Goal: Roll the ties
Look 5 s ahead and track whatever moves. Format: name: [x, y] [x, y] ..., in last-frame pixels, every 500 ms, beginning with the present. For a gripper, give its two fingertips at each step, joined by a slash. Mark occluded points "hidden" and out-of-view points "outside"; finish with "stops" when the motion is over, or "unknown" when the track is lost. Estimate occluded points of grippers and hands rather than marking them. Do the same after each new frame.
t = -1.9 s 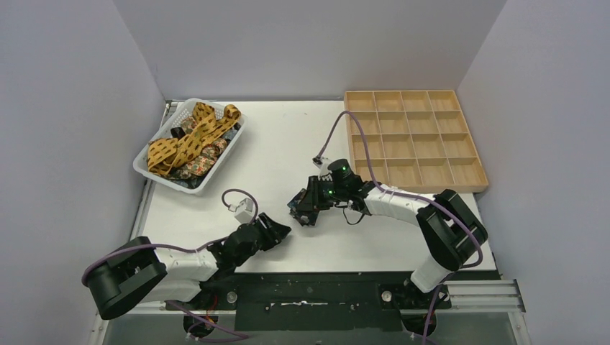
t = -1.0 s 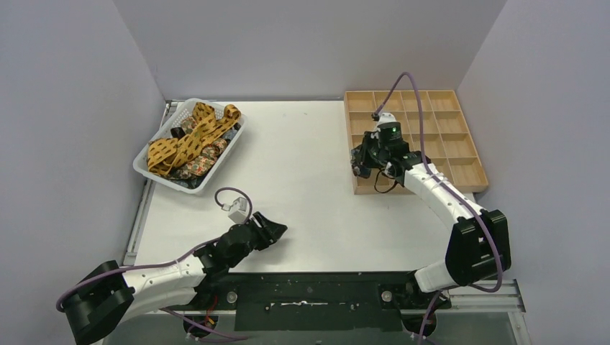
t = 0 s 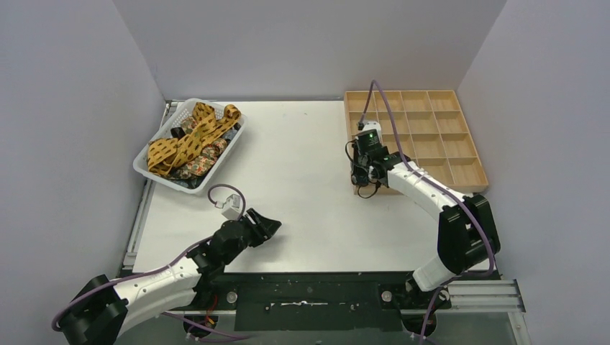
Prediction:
rolled dark floral tie: [361, 173] [300, 209] [284, 226] [280, 227] [282, 223] [284, 224] [295, 228] [306, 230] [304, 228] [300, 226] [296, 224]
robot's left gripper: [271, 226]/[279, 222] [263, 222]/[272, 218] [251, 215]/[265, 209] [264, 218]/[275, 212] [271, 219]/[277, 213] [262, 227]/[272, 215] [253, 229]/[268, 217] [252, 221]/[267, 209] [253, 223]/[269, 212] [256, 227]/[271, 216] [258, 226]/[273, 216]
robot's right gripper: [355, 168]/[359, 168] [298, 208]/[301, 207] [280, 231]/[281, 230] [276, 227]/[277, 226] [277, 223]/[278, 222] [277, 227]/[279, 227] [288, 218]/[290, 218] [310, 233]/[312, 232] [299, 230]/[302, 230] [286, 225]/[292, 225] [289, 213]/[304, 206]

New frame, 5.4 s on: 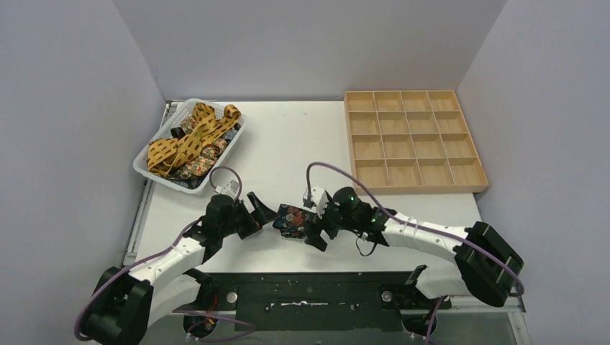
robot's left gripper: [262, 225]/[278, 214] [269, 216]/[285, 206] [270, 217]/[285, 208] [277, 224]/[288, 217] [281, 227]/[292, 219] [271, 223]/[285, 214] [279, 219]/[293, 213] [288, 221]/[296, 216] [288, 223]/[294, 219] stops
robot's right gripper: [305, 240]/[317, 214] [298, 234]/[306, 205] [294, 238]/[300, 209] [292, 235]/[297, 212] [290, 232]/[299, 206] [308, 203]/[328, 193] [304, 215]/[317, 220] [295, 215]/[305, 221] [294, 218]/[304, 223] [289, 221]/[296, 224] [288, 220]/[295, 223]

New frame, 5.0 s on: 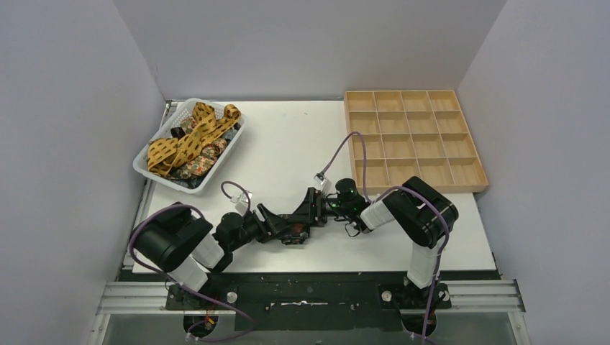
robot's left gripper: [285, 227]/[293, 221] [271, 224]/[282, 216] [290, 252]/[295, 250] [290, 244]/[294, 243] [285, 237]/[288, 235] [286, 233]/[289, 232] stops
robot's right gripper: [288, 220]/[296, 223] [295, 214]/[311, 209] [292, 209]/[306, 200] [292, 224]/[302, 216] [289, 227]/[296, 221] [286, 225]/[293, 223] [283, 227]/[289, 226] stops

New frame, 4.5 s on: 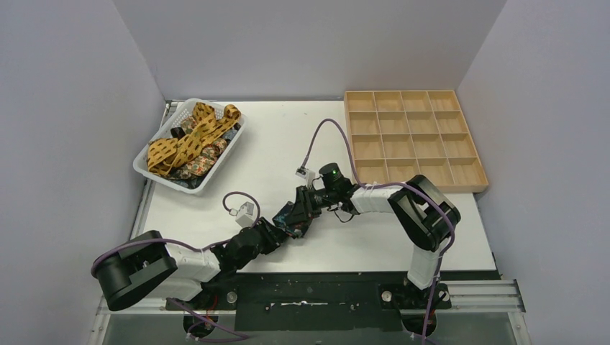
rolled dark floral tie: [292, 220] [292, 221] [292, 221] [293, 220] [296, 218] [302, 209] [326, 183] [358, 180] [372, 176] stops
robot's left gripper: [284, 233]/[289, 231] [286, 231]/[291, 229] [286, 231]/[290, 229] [285, 231]/[291, 228] [283, 232]/[291, 228] [280, 232]/[288, 228] [276, 234]/[284, 229] stops
robot's right gripper: [286, 223]/[289, 222] [281, 225]/[287, 224] [282, 225]/[284, 224] [284, 222]/[286, 222] [287, 220]/[290, 220] [292, 215]/[295, 215] [322, 176]/[326, 175] [367, 172]/[372, 173] stops

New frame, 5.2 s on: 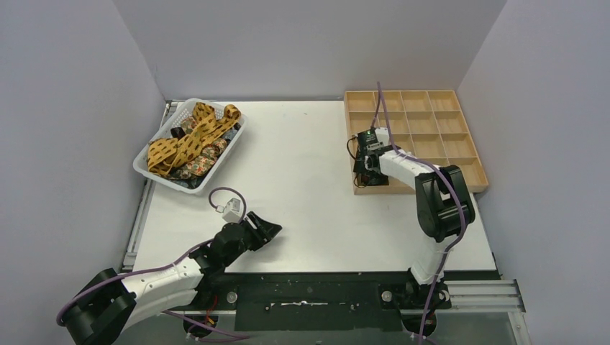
robot's right gripper: [362, 171]/[379, 174] [358, 164]/[383, 168] [363, 163]/[374, 165] [361, 170]/[366, 170] [365, 149]/[376, 150] [368, 154]/[380, 155] [372, 153]/[381, 153] [375, 158]/[379, 157] [376, 159]/[378, 159] [376, 165]/[378, 165] [372, 164]/[383, 164]

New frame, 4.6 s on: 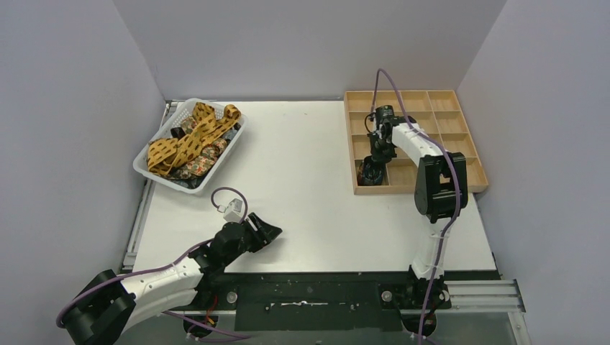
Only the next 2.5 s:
robot's left gripper: [271, 233]/[280, 229] [271, 235]/[280, 230] [272, 232]/[281, 227] [270, 232]/[280, 227] [268, 223]/[282, 217] [238, 185]/[265, 178]
robot's right gripper: [376, 166]/[378, 165] [372, 161]/[386, 160] [363, 164]/[376, 165] [358, 176]/[361, 176] [355, 162]/[368, 162] [358, 145]/[387, 144]

